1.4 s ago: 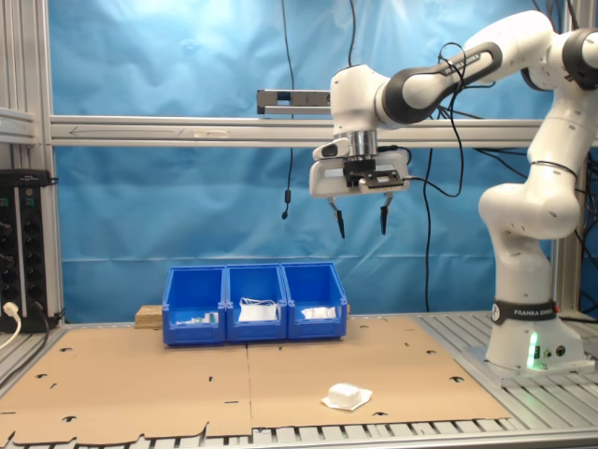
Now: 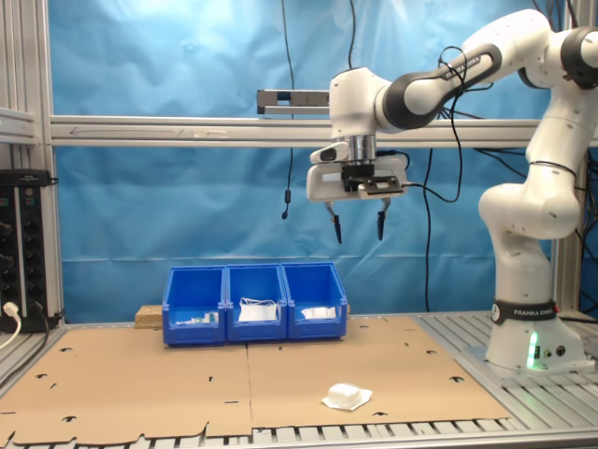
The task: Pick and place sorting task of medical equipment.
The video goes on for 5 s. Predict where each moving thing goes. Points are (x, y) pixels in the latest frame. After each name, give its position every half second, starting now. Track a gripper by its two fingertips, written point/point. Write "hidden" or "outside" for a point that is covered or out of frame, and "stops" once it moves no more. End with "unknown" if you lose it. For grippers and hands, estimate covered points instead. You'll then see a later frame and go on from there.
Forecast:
gripper: (341, 243)/(379, 240) (332, 274)/(370, 269) (327, 314)/(365, 308) (333, 328)/(372, 322) (330, 340)/(371, 335) (330, 361)/(371, 357) (330, 378)/(371, 374) (329, 390)/(370, 387) (325, 390)/(365, 388) stops

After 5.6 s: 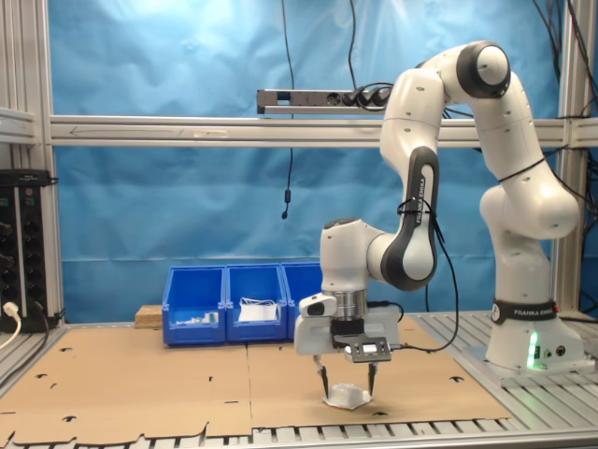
white wrapped gauze bandage: (347, 397) (349, 397) (350, 396) (345, 391) (319, 345) (300, 293) (301, 254) (312, 238) (321, 233) stops
gripper: (328, 396)/(369, 393) (329, 398)/(370, 395) (334, 397)/(364, 395) (340, 392)/(348, 391) (313, 348)/(320, 349) (294, 288)/(301, 290) (297, 252)/(303, 253) (311, 241)/(316, 242) (319, 235)/(323, 236) (323, 233)/(327, 233) (324, 236)/(328, 237)

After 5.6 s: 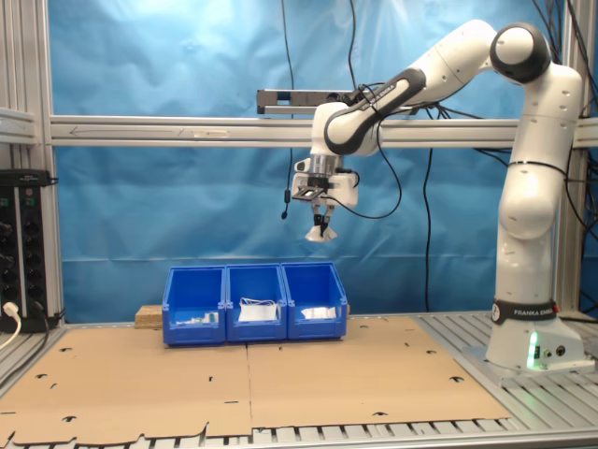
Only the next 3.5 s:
white wrapped gauze bandage: (320, 233) (322, 234) (324, 234) (325, 235) (325, 235) (319, 252) (311, 275) (303, 297)
gripper: (318, 236)/(322, 237) (320, 239)/(324, 239) (322, 238)/(326, 239) (322, 238)/(326, 239) (323, 238)/(326, 239) (323, 238)/(326, 239) (315, 237)/(334, 241) (309, 234)/(333, 237)

